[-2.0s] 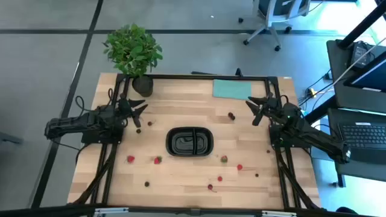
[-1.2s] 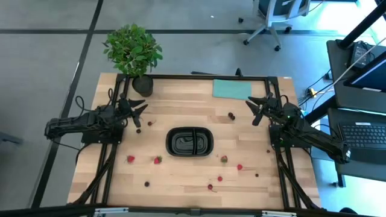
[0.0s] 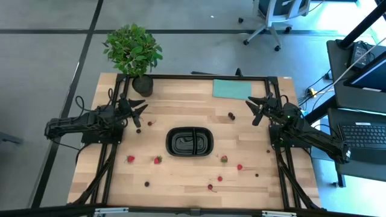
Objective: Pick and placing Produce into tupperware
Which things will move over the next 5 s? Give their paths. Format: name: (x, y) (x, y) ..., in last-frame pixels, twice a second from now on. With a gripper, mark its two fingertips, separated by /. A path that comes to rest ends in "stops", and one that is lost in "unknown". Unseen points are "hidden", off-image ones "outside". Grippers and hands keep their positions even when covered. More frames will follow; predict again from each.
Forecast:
robot's right gripper: (246, 101)/(248, 97) (246, 101)/(248, 97) (246, 101)/(248, 97) (246, 101)/(248, 97) (246, 101)/(248, 97) (246, 103)/(247, 98) (245, 104)/(248, 97) (242, 117)/(242, 108) (234, 124)/(234, 115) (226, 149)/(224, 140) (225, 162)/(224, 153)

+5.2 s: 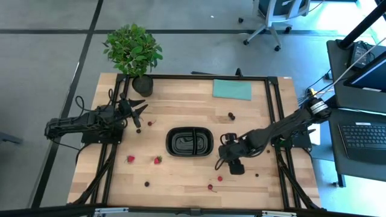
robot's right gripper: (226, 162)/(225, 153) (228, 162)/(225, 153) (226, 164)/(222, 155) (225, 163)/(223, 157) (224, 162)/(223, 156) (224, 161)/(222, 156) (223, 156)/(221, 150) (213, 143)/(211, 137) (189, 134)/(188, 128) (185, 140)/(183, 135) (186, 140)/(184, 135)

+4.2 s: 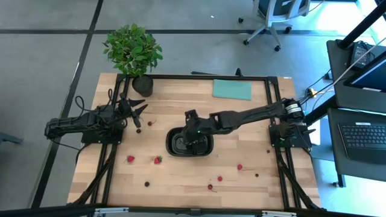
robot's right gripper: (184, 136)/(183, 130) (185, 140)/(183, 134) (186, 141)/(184, 135) (186, 141)/(184, 135) (196, 132)/(195, 125) (220, 122)/(220, 116) (228, 124)/(229, 118) (230, 118)/(233, 113) stops

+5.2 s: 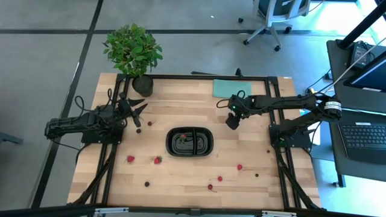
robot's right gripper: (230, 118)/(236, 112) (230, 120)/(235, 114) (230, 121)/(234, 116) (230, 121)/(233, 117) (229, 120)/(231, 117) (214, 119)/(216, 115) (203, 135)/(204, 130) (203, 144)/(203, 139) stops

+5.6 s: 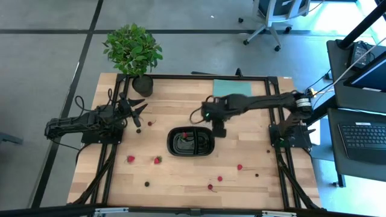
robot's right gripper: (214, 123)/(214, 117) (225, 114)/(224, 108) (226, 113)/(226, 107) (226, 114)/(226, 106) (225, 114)/(226, 105) (225, 114)/(226, 105) (226, 116)/(227, 108) (226, 116)/(227, 110) (227, 117)/(228, 111) (228, 116)/(228, 113) (219, 112)/(219, 109)

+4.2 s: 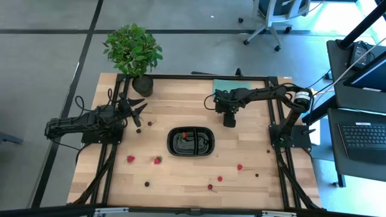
robot's right gripper: (228, 117)/(228, 112) (227, 116)/(228, 112) (212, 111)/(213, 107) (207, 111)/(207, 107) (205, 119)/(205, 116) (194, 141)/(193, 138) (185, 144)/(183, 140) (186, 140)/(184, 136) (189, 133)/(188, 129) (191, 133)/(191, 129) (192, 136)/(191, 132)

